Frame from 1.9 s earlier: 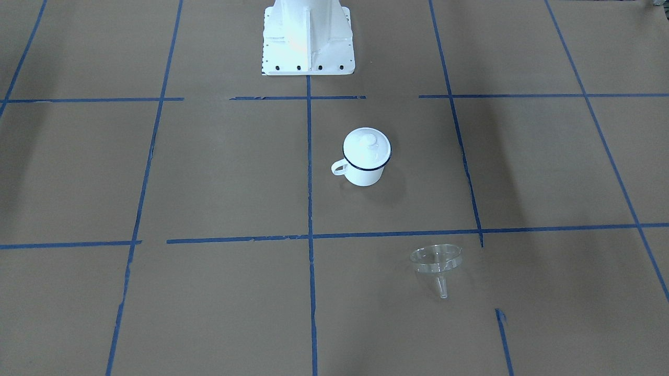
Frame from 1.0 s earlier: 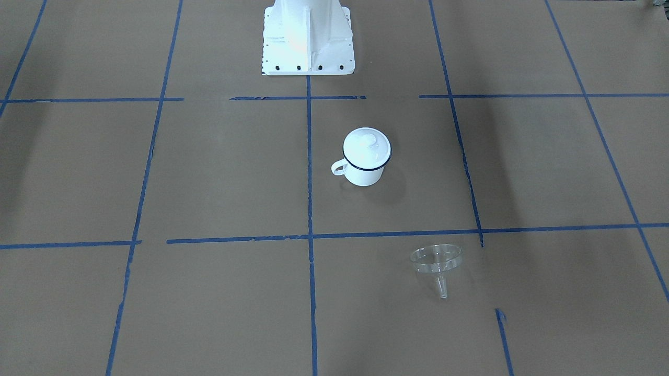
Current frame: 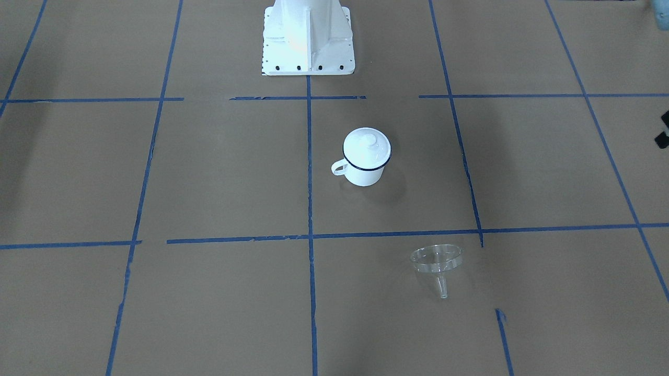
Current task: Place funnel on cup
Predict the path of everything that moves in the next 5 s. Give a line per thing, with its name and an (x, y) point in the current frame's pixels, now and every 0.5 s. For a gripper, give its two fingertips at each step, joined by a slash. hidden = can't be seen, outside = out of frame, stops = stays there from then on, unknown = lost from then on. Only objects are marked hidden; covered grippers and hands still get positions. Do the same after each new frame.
robot's left gripper: outside/(656, 145) (556, 141)/(510, 136) (462, 136)/(419, 131) (421, 142)/(381, 137) (402, 146)/(362, 142) (393, 145)/(359, 142) (385, 147)/(358, 145) (382, 147)/(359, 145) (377, 146)/(362, 145) (373, 138)/(364, 137) (378, 134)/(362, 132)

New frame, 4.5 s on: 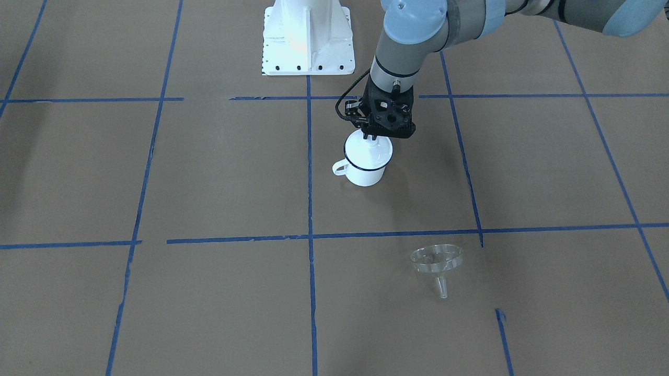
white round lid: (369, 147) (369, 147) (369, 147) (369, 147) (369, 147) (368, 147) (367, 145) (382, 140) (410, 154) (435, 167) (436, 174)
robot's left gripper: (374, 139)/(362, 138) (377, 134)/(363, 132) (383, 137)/(358, 135) (381, 143)/(358, 141) (380, 143)/(358, 141) (378, 142)/(357, 140) (374, 139)/(360, 137) (394, 127)/(378, 126) (437, 138)/(421, 136) (444, 160)/(429, 158) (447, 172)/(433, 171)

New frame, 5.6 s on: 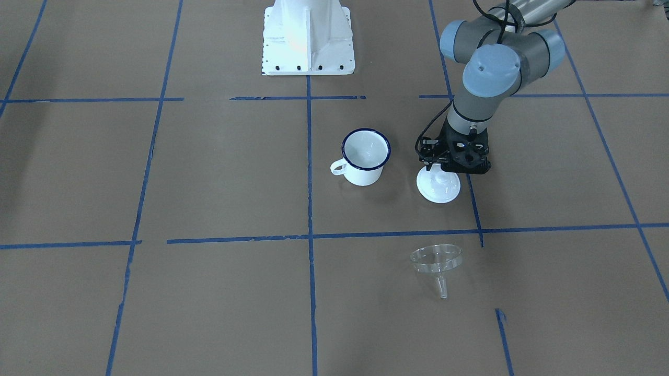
clear funnel: (437, 265) (437, 265) (437, 265) (437, 265) (437, 265) (439, 266) (445, 270) (454, 232) (437, 186) (412, 143) (392, 140)
robot's left gripper: (455, 171)/(428, 169) (461, 177)/(423, 181) (438, 206)/(411, 222) (436, 242)/(421, 265) (436, 257)/(424, 280) (432, 271)/(427, 279) (437, 280)/(437, 281) (443, 243)/(442, 244) (438, 183)/(436, 184) (379, 144)/(378, 144) (345, 132)/(343, 132)

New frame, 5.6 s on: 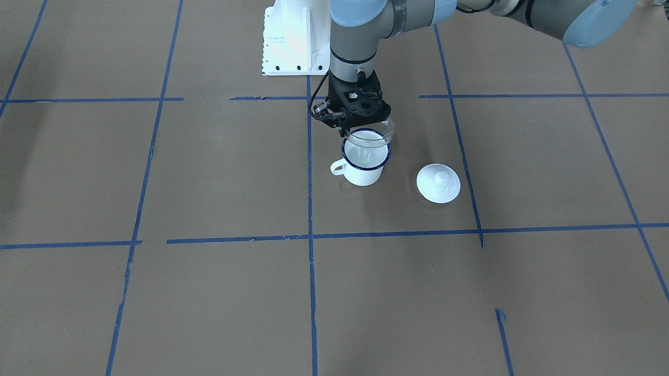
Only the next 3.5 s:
robot's left gripper: (344, 136)/(342, 136) (358, 129)/(329, 135) (389, 132)/(348, 135) (502, 174)/(456, 169) (665, 211)/(612, 202) outside outside outside

